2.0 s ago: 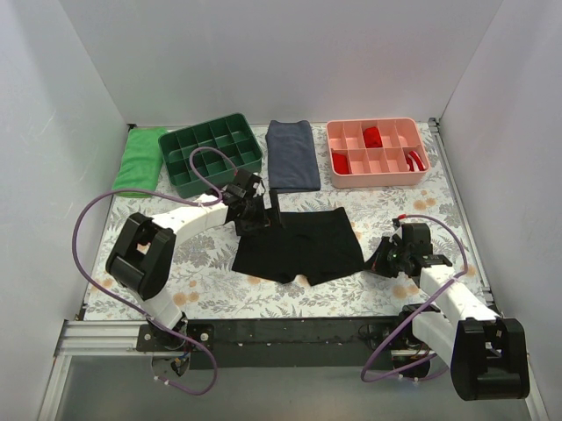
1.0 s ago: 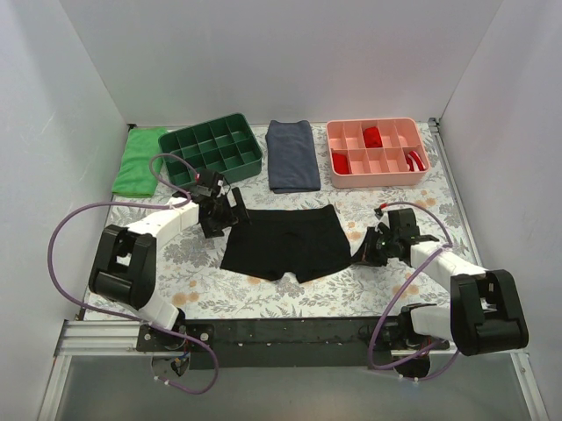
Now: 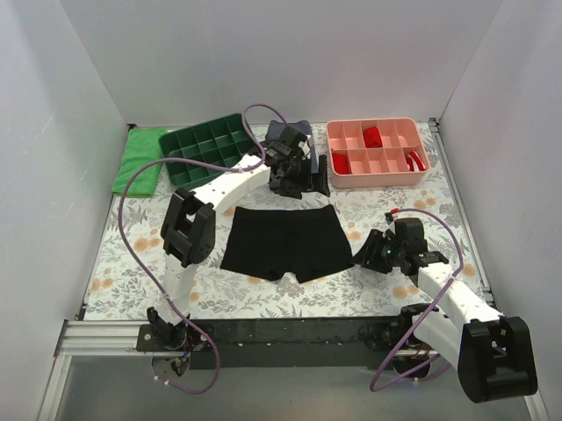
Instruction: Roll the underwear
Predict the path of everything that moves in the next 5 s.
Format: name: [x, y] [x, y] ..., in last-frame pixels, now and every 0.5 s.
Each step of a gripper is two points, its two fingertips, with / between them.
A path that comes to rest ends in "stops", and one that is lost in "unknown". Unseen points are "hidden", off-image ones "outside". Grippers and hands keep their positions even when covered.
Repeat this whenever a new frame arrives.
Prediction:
black underwear: [287, 243] [287, 243] [287, 243] [287, 243] [287, 243] [287, 243] [287, 244] [287, 243] [285, 243] [279, 242] [273, 241]
robot's left gripper: [301, 197]/[328, 194] [314, 208]/[341, 204] [320, 212]/[342, 208] [325, 206]/[343, 203] [325, 207]/[338, 205] [328, 207]/[334, 206] [330, 208]/[331, 208] [329, 213]/[330, 213] [330, 201]/[331, 201] [320, 198]/[321, 198] [297, 197]/[298, 196]
robot's right gripper: [352, 259]/[361, 263] [351, 258]/[359, 262] [350, 258]/[359, 261] [349, 258]/[357, 261] [348, 258]/[356, 261] [349, 262]/[350, 263] [348, 264]/[348, 264] [349, 252]/[349, 252] [347, 257]/[347, 257] [332, 250]/[332, 250] [311, 257]/[311, 257]

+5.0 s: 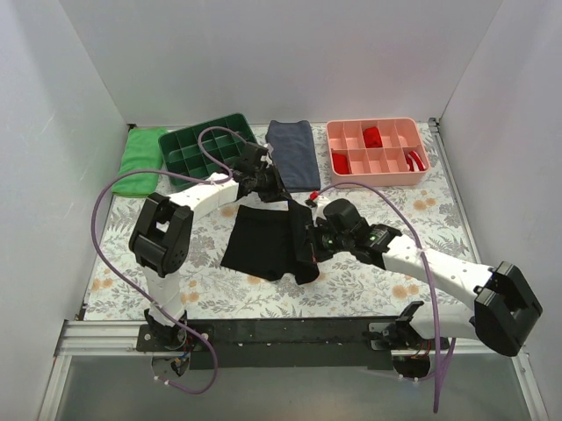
black underwear: [272, 241] [267, 241] [262, 241] [258, 241] [256, 241] [255, 240] [254, 240] stops
robot's left gripper: [290, 197]/[291, 197] [271, 194]/[272, 193] [257, 194]/[258, 194] [246, 202]/[247, 201] [239, 201]/[240, 200] [233, 204]/[234, 203] [219, 208]/[231, 198] [212, 204]/[228, 191] [223, 220]/[236, 210] [227, 223]/[238, 216] [228, 219]/[238, 212]
robot's right gripper: [298, 256]/[298, 256] [273, 254]/[273, 254] [252, 249]/[252, 249] [245, 255]/[245, 255] [237, 255]/[237, 255] [234, 258]/[234, 258] [224, 263]/[232, 260] [257, 236]/[265, 233] [290, 243]/[297, 242] [288, 246]/[294, 245] [289, 249]/[296, 249]

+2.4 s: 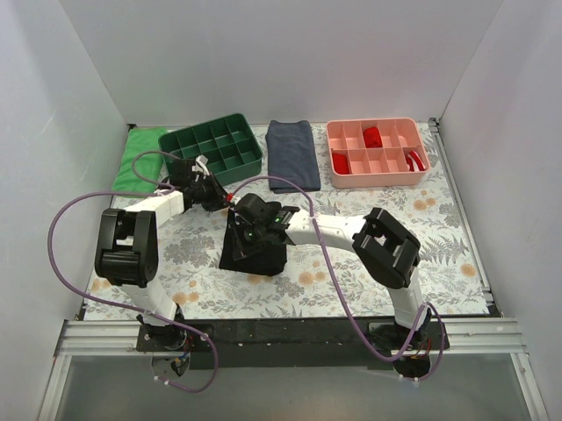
robot's left gripper: [235, 202]/[236, 202] [225, 205]/[229, 202] [212, 207]/[229, 194] [218, 216]/[232, 204] [227, 222]/[240, 215] [228, 218]/[238, 211] [231, 216]/[235, 214] [234, 214]/[234, 214] [230, 213]/[231, 213] [225, 213]/[226, 212] [223, 216]/[224, 216]
robot's right gripper: [235, 257]/[235, 257] [230, 262]/[232, 262] [240, 251]/[249, 247] [293, 241]/[300, 240] [288, 246]/[294, 245] [289, 249]/[296, 249] [289, 249]/[296, 249] [290, 250]/[296, 250] [291, 253]/[298, 252] [285, 255]/[291, 254] [274, 250]/[274, 250]

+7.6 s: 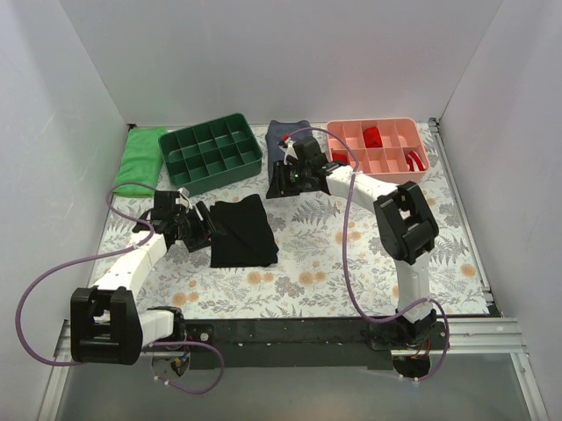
black underwear: [242, 234] [244, 236] [246, 238] [248, 240] [250, 241] [252, 243] [254, 245] [256, 247] [258, 248] [260, 250] [262, 252]
robot's left gripper: [212, 242]/[225, 233] [219, 255]/[230, 249] [218, 257]/[226, 252] [220, 257]/[223, 255] [221, 258]/[222, 257] [221, 261]/[221, 261] [217, 263]/[218, 262] [206, 245]/[226, 234] [227, 226]/[246, 216] [233, 222]/[251, 212] [230, 229]/[248, 220]
robot's right gripper: [266, 196]/[273, 196] [262, 199]/[269, 198] [260, 198]/[268, 197] [256, 195]/[263, 195] [254, 198]/[262, 199] [258, 200]/[258, 200] [266, 200]/[266, 200] [268, 200]/[277, 200] [265, 230]/[265, 230] [262, 251]/[262, 251] [270, 258]/[270, 258]

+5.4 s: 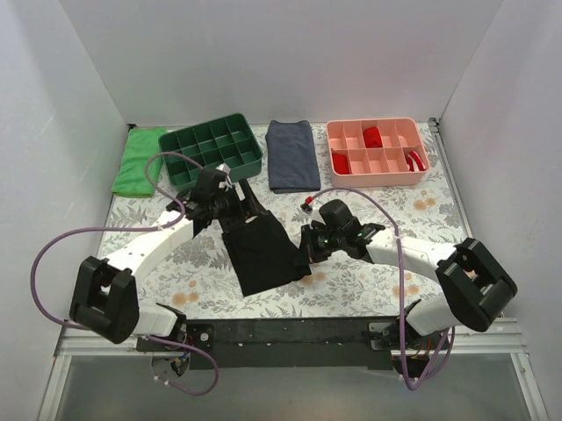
robot's left gripper: [246, 223]/[266, 212] [263, 220]/[280, 212] [264, 221]/[280, 215] [264, 219]/[281, 212] [252, 198]/[276, 190] [209, 230]/[230, 214] [208, 232]/[226, 217] [219, 235]/[233, 222] [222, 223]/[233, 213] [233, 227]/[243, 219] [228, 228]/[240, 220]
robot's right gripper: [294, 262]/[294, 262] [288, 264]/[288, 264] [295, 276]/[295, 276] [295, 277]/[295, 277] [285, 262]/[294, 259] [259, 276]/[268, 268] [245, 290]/[255, 280] [247, 286]/[260, 275] [257, 267]/[264, 263] [248, 280]/[255, 276] [248, 280]/[255, 275]

